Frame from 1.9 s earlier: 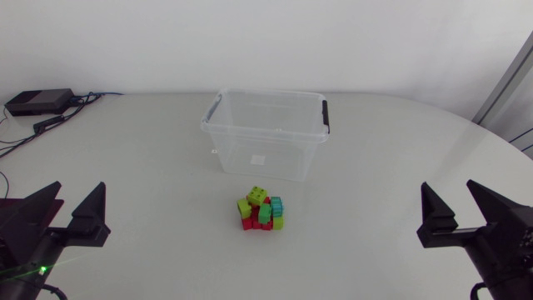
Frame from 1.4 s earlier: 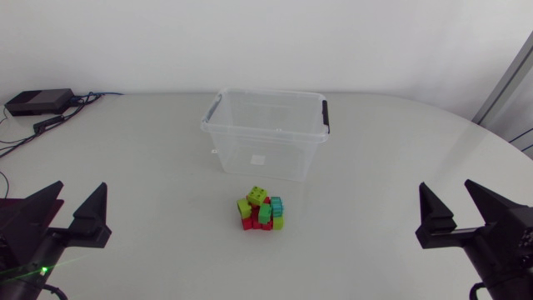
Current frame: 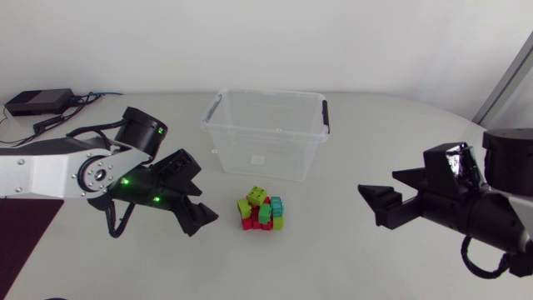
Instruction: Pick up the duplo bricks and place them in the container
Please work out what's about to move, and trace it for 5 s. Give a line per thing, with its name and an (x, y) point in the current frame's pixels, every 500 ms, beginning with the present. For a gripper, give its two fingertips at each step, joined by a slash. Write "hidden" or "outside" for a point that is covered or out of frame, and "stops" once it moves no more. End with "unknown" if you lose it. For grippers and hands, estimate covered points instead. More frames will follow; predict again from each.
lime green duplo brick: (244, 208) (244, 208) (244, 208) (240, 200) (225, 161) (218, 112) (239, 136) (255, 155) stops
translucent blue duplo brick: (277, 207) (277, 207) (277, 207) (277, 207) (277, 207) (277, 207) (277, 207) (277, 207) (277, 208) (278, 209) (297, 142)
robot's left gripper: (201, 197)/(218, 223) (225, 189)/(239, 216) (238, 201)/(250, 227) (239, 201)/(245, 213) (222, 169)/(228, 180) (216, 95)/(225, 103) (234, 82)/(248, 90) (213, 65)/(242, 81) (169, 71)/(202, 95) (163, 115)/(193, 144) (213, 171)/(229, 207)
robot's right gripper: (354, 192)/(390, 179) (333, 221)/(359, 191) (311, 232)/(332, 200) (295, 230)/(314, 198) (266, 220)/(284, 189) (275, 214)/(293, 186) (282, 229)/(292, 196) (281, 232)/(281, 198) (279, 228)/(276, 201) (282, 221)/(281, 209) (295, 157)/(297, 146)

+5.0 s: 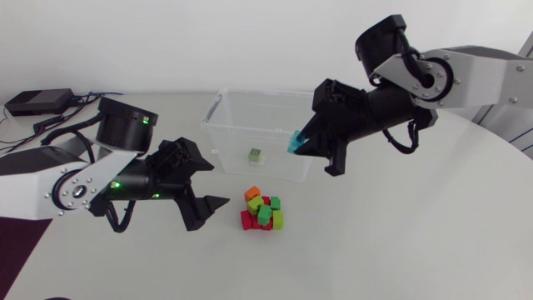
translucent blue duplo brick: (297, 142) (293, 128) (288, 142) (286, 147) stops
orange duplo brick: (252, 195) (252, 195) (252, 195) (252, 195) (252, 195) (251, 189) (249, 182) (246, 163) (242, 128) (238, 93) (240, 120)
green duplo brick: (265, 215) (265, 215) (265, 215) (265, 215) (265, 215) (265, 215) (265, 215) (265, 214) (266, 211) (267, 209) (281, 166)
robot's left gripper: (213, 171)/(229, 207) (221, 173)/(229, 210) (233, 167)/(229, 205) (239, 169)/(224, 202) (261, 174)/(241, 202) (263, 186)/(245, 206) (257, 192)/(248, 201) (244, 146)/(238, 158) (226, 86)/(226, 101) (228, 75)/(234, 85) (231, 94)/(247, 113)
robot's right gripper: (295, 157)/(297, 146) (289, 105)/(298, 95) (291, 111)/(312, 88) (270, 170)/(286, 139) (283, 215)/(296, 180) (287, 235)/(298, 198) (281, 244)/(292, 206) (264, 232)/(276, 200) (260, 226)/(269, 204) (262, 221)/(267, 210) (284, 172)/(291, 160)

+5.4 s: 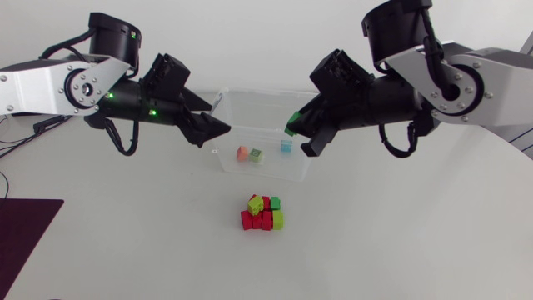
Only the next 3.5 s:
lime green duplo brick: (256, 205) (256, 205) (256, 205) (253, 192) (249, 169) (247, 140) (252, 94) (256, 93)
green duplo brick: (294, 124) (291, 107) (285, 137) (281, 159) stops
robot's left gripper: (213, 113)/(232, 135) (234, 167)/(250, 197) (242, 193)/(258, 220) (250, 205)/(258, 219) (256, 208)/(260, 216) (241, 139)/(247, 147) (250, 96)/(257, 102) (254, 100)/(260, 106)
robot's right gripper: (288, 130)/(296, 120) (286, 110)/(294, 102) (283, 110)/(302, 92) (300, 134)/(323, 105) (302, 216)/(317, 182) (294, 254)/(299, 222) (284, 241)/(288, 213) (275, 239)/(278, 214)

